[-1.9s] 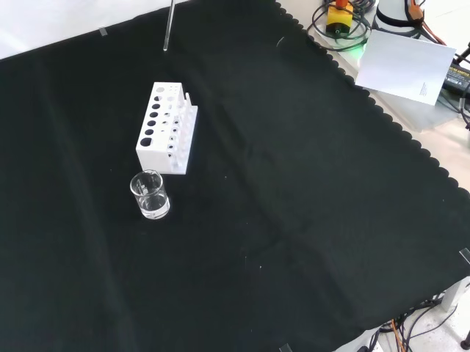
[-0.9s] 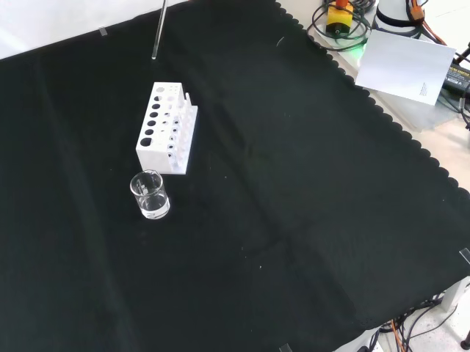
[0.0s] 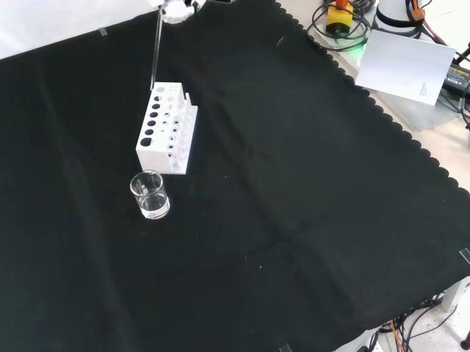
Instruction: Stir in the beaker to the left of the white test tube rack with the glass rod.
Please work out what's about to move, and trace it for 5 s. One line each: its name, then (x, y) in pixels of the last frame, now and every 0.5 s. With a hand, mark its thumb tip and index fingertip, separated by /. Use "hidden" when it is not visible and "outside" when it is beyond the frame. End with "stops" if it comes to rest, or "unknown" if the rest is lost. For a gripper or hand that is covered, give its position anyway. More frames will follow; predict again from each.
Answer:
glass rod: (157, 38) (149, 57) (141, 76) (140, 94) (141, 112) (145, 123) (144, 135) (142, 149) (141, 159) (148, 159) (150, 161)
white and black robot hand: (166, 13)/(157, 1) (156, 31)/(148, 22) (146, 50)/(140, 43) (144, 69)/(137, 64) (146, 87)/(139, 83) (149, 99)/(142, 97) (148, 113)/(140, 111) (145, 127)/(137, 125) (143, 138)/(135, 137) (149, 138)/(141, 137) (151, 139)/(144, 138)

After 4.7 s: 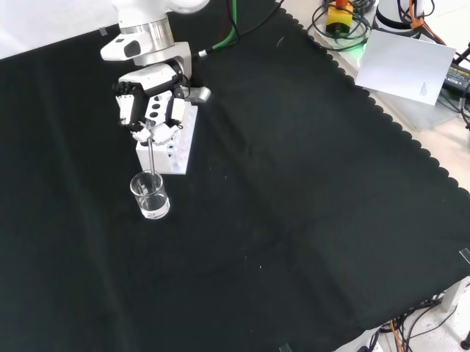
glass rod: (152, 158) (148, 163) (145, 160) (142, 150) (140, 149) (137, 151) (135, 153) (144, 155) (150, 159) (147, 164) (150, 157)
white and black robot hand: (154, 136)/(146, 135) (150, 141)/(142, 141) (147, 137)/(139, 136) (144, 126)/(136, 125) (141, 126)/(133, 124) (138, 128)/(130, 127) (135, 131)/(127, 129) (145, 133)/(137, 133) (152, 137)/(144, 137) (148, 142)/(140, 142) (151, 135)/(143, 134)

